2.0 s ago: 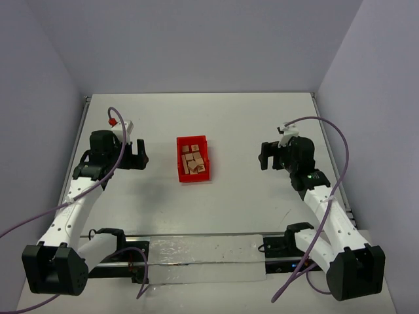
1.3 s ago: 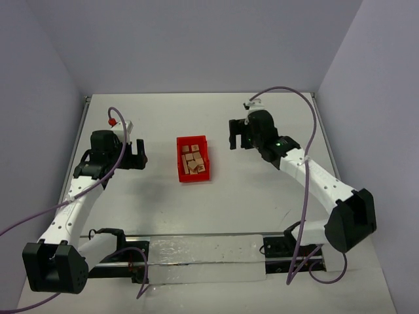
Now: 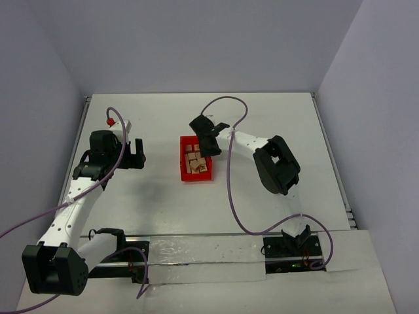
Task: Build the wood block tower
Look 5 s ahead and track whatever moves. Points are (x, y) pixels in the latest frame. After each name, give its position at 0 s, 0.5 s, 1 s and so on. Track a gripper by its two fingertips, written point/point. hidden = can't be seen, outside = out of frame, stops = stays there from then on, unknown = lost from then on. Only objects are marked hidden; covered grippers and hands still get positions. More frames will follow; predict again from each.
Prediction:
red plastic bin: (196, 158) (207, 160) (235, 156) (236, 151) (233, 148) (223, 150) (232, 144) (264, 131) (285, 128) (304, 125) (302, 126)
long wooden block: (188, 164) (199, 166) hidden hidden hidden hidden hidden (217, 169) stops
wooden cube: (189, 148) (197, 152) hidden hidden hidden hidden hidden (194, 161) stops
wooden cube: (198, 147) (204, 147) hidden hidden hidden hidden hidden (205, 160) stops
wooden cube: (192, 156) (202, 158) hidden hidden hidden hidden (198, 168) stops
wooden cube: (199, 155) (208, 154) hidden hidden hidden hidden hidden (210, 174) stops
wooden cube: (194, 164) (204, 164) hidden hidden hidden hidden (199, 177) stops
wooden cube: (194, 165) (202, 167) (236, 165) hidden hidden (192, 185) (187, 190) stops
wooden cube: (202, 161) (211, 160) hidden hidden hidden hidden hidden (225, 183) stops
wooden cube: (203, 168) (213, 167) (242, 166) hidden hidden hidden hidden (245, 186) stops
wooden cube: (195, 170) (206, 171) (236, 169) hidden hidden hidden (234, 198) stops
robot's right gripper: (206, 155)/(213, 154) (217, 152)/(219, 151) (246, 141)/(248, 139) (250, 131)/(251, 130) (230, 138)/(230, 137) (218, 140)/(217, 139) (224, 133)/(223, 132) (266, 111)/(267, 109) (291, 126)/(293, 126) (312, 122)/(314, 122) (307, 124)/(309, 124)

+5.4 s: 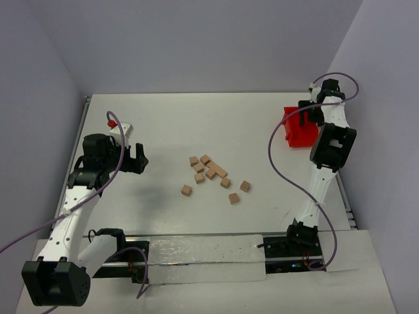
long wooden block: (217, 169) (217, 169) (217, 169) (217, 169) (217, 169) (218, 169) (229, 157) (219, 151) (205, 163) (206, 176) (209, 176)
wooden cube: (194, 161) (194, 161) (194, 161) (194, 161) (194, 161) (194, 161) (194, 161) (194, 161) (189, 167) (187, 170) (187, 171)
wooden cube: (205, 160) (205, 160) (205, 160) (205, 160) (205, 160) (205, 160) (205, 160) (205, 160) (198, 168) (195, 181) (195, 184)
wooden cube: (198, 168) (198, 168) (198, 168) (198, 168) (198, 168) (198, 168) (198, 168) (198, 168) (192, 175) (187, 180) (186, 181)
wooden cube: (210, 174) (210, 174) (210, 174) (210, 174) (210, 174) (209, 174) (209, 173) (209, 173) (211, 176) (217, 184) (219, 186)
wooden cube: (199, 178) (199, 178) (199, 178) (199, 178) (199, 178) (199, 178) (199, 178) (199, 178) (199, 179) (200, 187) (200, 190)
robot's right gripper: (300, 126)/(318, 125) (299, 94)/(323, 88) (237, 163)/(254, 150) (224, 173)/(236, 162) (218, 175)/(228, 165) (218, 173)/(223, 168) (231, 167)/(236, 163) (218, 149)/(223, 145) (204, 169)/(207, 163) (211, 182)/(212, 175) (213, 167)/(213, 161)

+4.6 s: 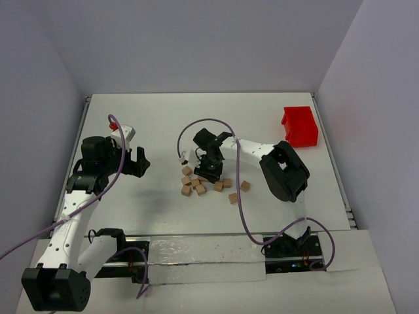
long wooden block: (208, 179) (209, 174) (209, 168) (209, 165) stops
wooden cube: (187, 171) (187, 171) (187, 171) (187, 171) (187, 171) (187, 171) (187, 171) (187, 171) (187, 171) (190, 160) (200, 158)
robot's left gripper: (130, 155)/(149, 163) (130, 155)/(149, 163) (131, 156)/(150, 163) (132, 157)/(151, 164) (134, 156)/(152, 165) (161, 157)/(173, 167) (174, 159)/(183, 166) (182, 165)/(189, 172) (184, 168)/(189, 173) (186, 159)/(190, 164) (198, 153)/(200, 158)
robot's right gripper: (212, 182)/(213, 176) (213, 165)/(213, 159) (213, 168)/(213, 162) (213, 168)/(213, 161) (211, 162)/(212, 147) (236, 166)/(246, 154) (241, 172)/(252, 163) (241, 176)/(255, 165) (241, 175)/(255, 164) (241, 175)/(255, 164) (245, 172)/(260, 162)

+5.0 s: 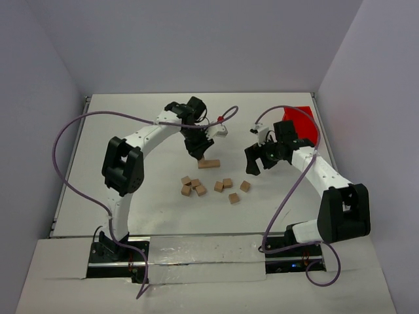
wooden cube: (200, 158) (206, 164) stops
robot's left gripper: (199, 154)/(200, 160) (206, 161)/(206, 166) (206, 160)/(207, 165) (207, 158)/(208, 163) (207, 159)/(208, 164) (207, 158)/(208, 164) (207, 155)/(208, 166) (208, 141)/(210, 159) (176, 167)/(181, 183) (179, 169)/(185, 181) (182, 171)/(188, 182)

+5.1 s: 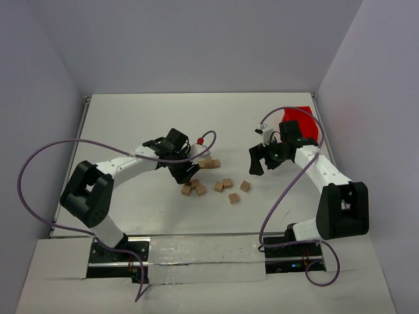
wooden cube: (186, 181) (186, 182) (185, 180) (181, 175) (182, 176) (183, 172) (191, 160) (197, 163) (200, 162) stops
robot's left gripper: (183, 171)/(189, 182) (184, 174)/(189, 183) (183, 174)/(185, 179) (179, 166)/(182, 177) (178, 168)/(182, 181) (181, 171)/(182, 175) (190, 154)/(191, 159) (196, 160)/(197, 165) (199, 159)/(200, 164) stops

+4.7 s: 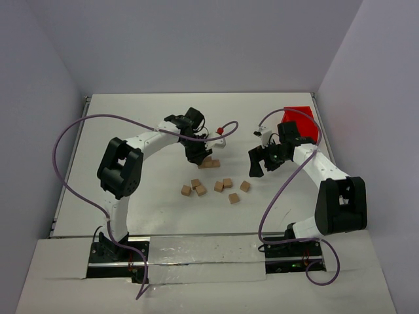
wooden cube: (245, 186) (245, 186) (245, 186) (245, 186) (245, 186) (245, 186) (243, 176) (234, 165) (224, 158) (219, 160) (216, 161)
robot's left gripper: (200, 159)/(201, 164) (200, 159)/(201, 164) (200, 155)/(202, 169) (196, 141)/(199, 161) (169, 145)/(177, 162) (170, 148)/(178, 164) (168, 148)/(177, 163) (168, 153)/(175, 166) stops
robot's right gripper: (250, 175)/(264, 166) (250, 175)/(264, 166) (250, 175)/(264, 167) (249, 177)/(264, 169) (243, 185)/(252, 176) (243, 192)/(249, 184) (246, 184)/(249, 179) (237, 158)/(238, 152) (227, 161)/(226, 155) (222, 163)/(221, 157) (220, 163)/(219, 157)

